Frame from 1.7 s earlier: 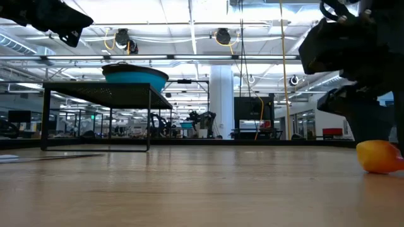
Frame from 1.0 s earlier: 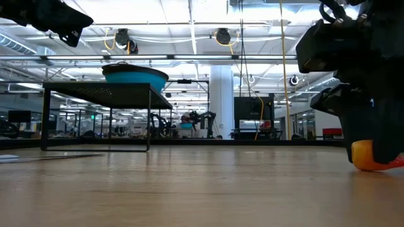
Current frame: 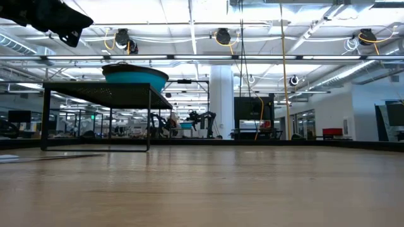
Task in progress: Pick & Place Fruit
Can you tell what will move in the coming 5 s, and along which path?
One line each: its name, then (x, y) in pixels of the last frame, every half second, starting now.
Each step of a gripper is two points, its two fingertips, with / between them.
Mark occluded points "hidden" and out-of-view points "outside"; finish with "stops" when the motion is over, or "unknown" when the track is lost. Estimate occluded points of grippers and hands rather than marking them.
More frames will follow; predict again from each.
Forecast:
robot's left gripper: (93, 23)/(92, 23) (92, 24)/(92, 23) (92, 24)/(92, 23) (92, 24)/(92, 23) (92, 24)/(92, 23) (97, 12)/(97, 11) (131, 4)/outside (157, 2)/outside outside outside outside
robot's right gripper: outside outside outside outside outside outside/(227, 2) (214, 17)/(214, 24) outside outside outside outside

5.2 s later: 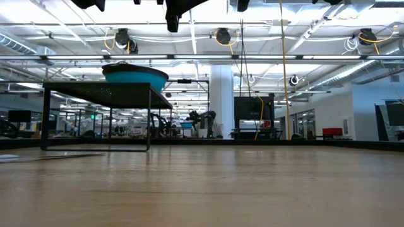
orange toy pear: hidden hidden hidden hidden hidden hidden hidden hidden hidden (174, 15) (164, 19)
robot's left gripper: outside outside outside outside outside outside outside outside outside (188, 7)/(188, 7) (162, 23)/(162, 23)
robot's right gripper: outside outside outside outside outside outside outside outside outside/(205, 6) (216, 1)/(216, 17) (224, 16)/(224, 17)

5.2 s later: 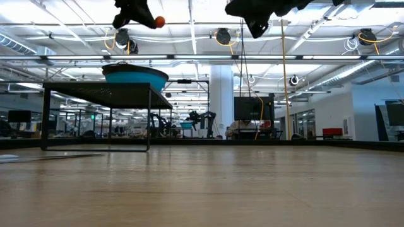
orange toy pear: (158, 22) (148, 44) (147, 54) (146, 62) hidden hidden hidden hidden hidden hidden hidden
robot's left gripper: (156, 27)/(156, 27) (144, 48)/(144, 48) (144, 58)/(144, 58) (140, 66)/(140, 66) (142, 69)/(142, 69) (143, 74)/(143, 74) (141, 73)/(144, 73) (139, 26)/(143, 21) outside outside (70, 54)/(76, 48)
robot's right gripper: (229, 9)/(229, 9) (259, 9)/(259, 9) (301, 8)/(301, 8) (324, 16)/(324, 16) stops

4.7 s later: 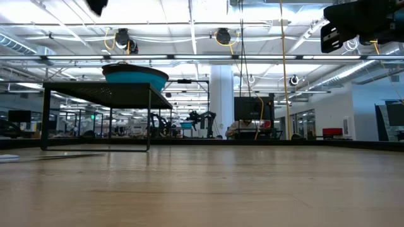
knife with pale handle: (33, 158) (33, 158) (33, 158) (33, 158) (33, 158) (52, 142) (70, 125) (96, 100) (134, 52) (151, 27) (147, 31)
robot's left gripper: (96, 16)/(100, 7) (62, 78)/(70, 73) outside outside outside outside (2, 170)/(2, 170) (87, 112)/(87, 111) (139, 52)/(139, 51) (134, 30)/(134, 29) (132, 35)/(132, 35)

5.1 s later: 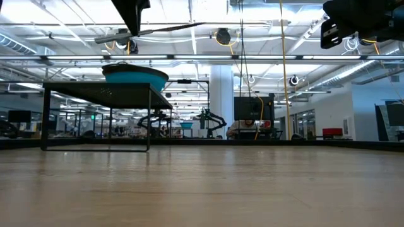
knife with pale handle: (146, 32) (131, 60) (110, 62) hidden hidden hidden hidden hidden hidden hidden hidden
robot's left gripper: (134, 37)/(133, 37) (121, 61)/(120, 61) (99, 61)/(97, 61) (97, 77)/(95, 77) (100, 85)/(98, 85) (103, 86)/(102, 86) (103, 87)/(102, 87) (103, 87)/(101, 87) (101, 88)/(99, 88) (101, 91)/(99, 91) (101, 92)/(99, 92)

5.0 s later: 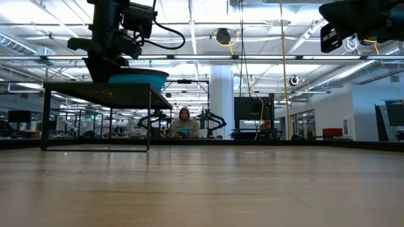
robot's left gripper: (101, 92)/(99, 92) (102, 92)/(98, 92) (98, 70)/(93, 68) (121, 18)/(119, 12) outside outside (105, 7)/(105, 7) (86, 23)/(86, 23) (80, 39)/(80, 39) (82, 56)/(82, 56) (86, 55)/(86, 55)
robot's right gripper: (321, 11)/(321, 11) (321, 11)/(321, 11) (321, 11)/(321, 11) (321, 11)/(321, 11) (321, 11)/(321, 11) (321, 11)/(321, 11) (321, 11)/(321, 11) (321, 15)/(321, 15) (322, 30)/(322, 30) (320, 39)/(320, 39) (326, 29)/(326, 29)

